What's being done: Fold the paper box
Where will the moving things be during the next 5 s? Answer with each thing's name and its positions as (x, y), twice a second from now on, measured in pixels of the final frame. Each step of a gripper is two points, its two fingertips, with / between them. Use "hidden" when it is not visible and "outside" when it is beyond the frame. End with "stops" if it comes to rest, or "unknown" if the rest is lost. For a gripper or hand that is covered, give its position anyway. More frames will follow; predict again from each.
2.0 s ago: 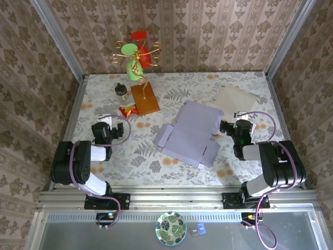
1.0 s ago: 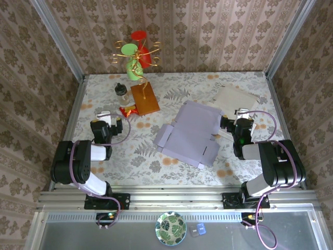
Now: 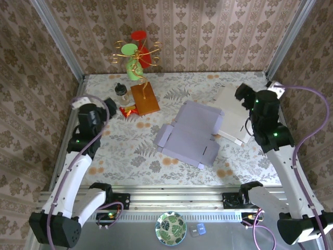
lavender and white paper box: (189, 134) (189, 134) (189, 134) (189, 134) (190, 134) (192, 132) (192, 128) (190, 123) (190, 120) (190, 118) (189, 116)
robot's left gripper: (94, 111)/(109, 101) (141, 146)/(150, 139) (151, 148)/(157, 141) (155, 147)/(159, 140) (158, 144)/(161, 138) (159, 140)/(160, 140) (159, 135)/(159, 135) (159, 131)/(159, 130) stops
robot's right gripper: (245, 86)/(262, 98) (206, 141)/(216, 149) (203, 144)/(210, 155) (199, 144)/(206, 154) (200, 143)/(206, 153) (200, 144)/(206, 154) (198, 145)/(204, 156) (184, 141)/(189, 156) (181, 138)/(184, 151) (185, 138)/(186, 144) (188, 135)/(188, 137)

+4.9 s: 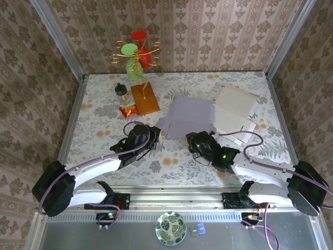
lavender and white paper box: (189, 117) (189, 114) (185, 112) (186, 122) (183, 130) (181, 137) (180, 139) (179, 139) (174, 139) stops
robot's left gripper: (160, 130)/(160, 130) (158, 138)/(161, 128) (134, 135)/(141, 123) (119, 134)/(128, 127) (128, 124)/(137, 115) (146, 120)/(153, 110) (153, 120)/(159, 111) (155, 123)/(160, 114) (128, 131)/(134, 122) (121, 145)/(126, 141) (126, 141)/(132, 139)
robot's right gripper: (187, 136)/(188, 139) (189, 125)/(189, 126) (191, 102)/(191, 102) (194, 109)/(194, 109) (180, 108)/(180, 108) (176, 114)/(176, 114) (175, 114)/(175, 114) (174, 115)/(174, 115) (166, 118)/(166, 118) (164, 117)/(164, 118) (163, 117)/(163, 117)

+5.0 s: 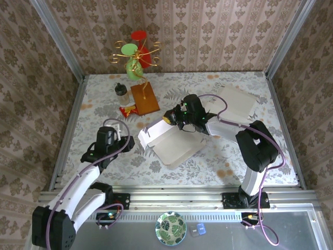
robot's left gripper: (126, 140)/(133, 139) (138, 141)/(144, 141) (144, 140)/(148, 141) (147, 140)/(148, 140) (149, 136)/(151, 137) (149, 136)/(151, 137) (151, 136)/(153, 136) (149, 135)/(151, 136) (143, 138)/(150, 140) (130, 143)/(137, 143) (138, 137)/(144, 138)

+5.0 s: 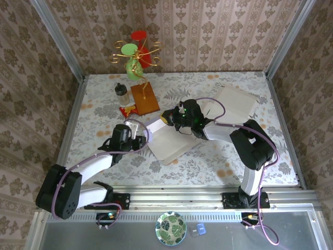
lavender and white paper box: (170, 135) (170, 135) (170, 135) (170, 135) (169, 134) (167, 134) (165, 134) (163, 134) stops
robot's left gripper: (138, 137)/(144, 138) (143, 135)/(149, 137) (144, 134)/(148, 135) (145, 132)/(148, 133) (146, 130)/(146, 130) (145, 129)/(146, 129) (141, 128)/(142, 128) (139, 126)/(139, 127) (140, 125)/(140, 125) stops
robot's right gripper: (160, 117)/(160, 117) (160, 116)/(160, 116) (159, 117)/(159, 117) (159, 116)/(159, 116) (160, 114)/(160, 114) (160, 114)/(164, 122) (189, 107)/(195, 111) (194, 118)/(198, 118) (186, 114)/(190, 113) (180, 118)/(184, 116) (176, 118)/(180, 116)

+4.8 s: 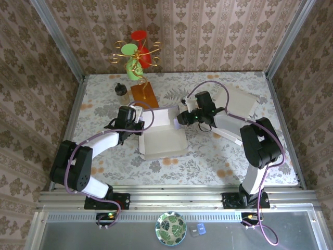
lavender and white paper box: (162, 133) (163, 133) (163, 133) (163, 132) (163, 133) (165, 136) (166, 139) (167, 140) (168, 139) stops
robot's left gripper: (141, 124)/(141, 124) (141, 124)/(141, 124) (141, 124)/(141, 124) (140, 124)/(141, 124) (141, 123)/(141, 123) (143, 126)/(144, 126) (146, 135)/(147, 135) stops
robot's right gripper: (177, 118)/(180, 117) (176, 117)/(179, 116) (176, 115)/(181, 113) (178, 112)/(178, 112) (179, 113)/(180, 113) (184, 121)/(184, 121) (185, 129)/(187, 129) (186, 132)/(188, 131) (187, 131)/(188, 131) (187, 131)/(191, 130) (187, 129)/(192, 128)

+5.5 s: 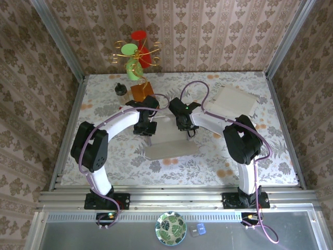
robot's left gripper: (148, 135)/(148, 135) (148, 134)/(149, 134) (149, 133)/(150, 133) (148, 133)/(151, 133) (147, 132)/(152, 133) (148, 132)/(152, 132) (150, 132)/(151, 132) (149, 129)/(153, 129) (148, 130)/(154, 130) (149, 132)/(153, 132) (149, 132)/(151, 132)

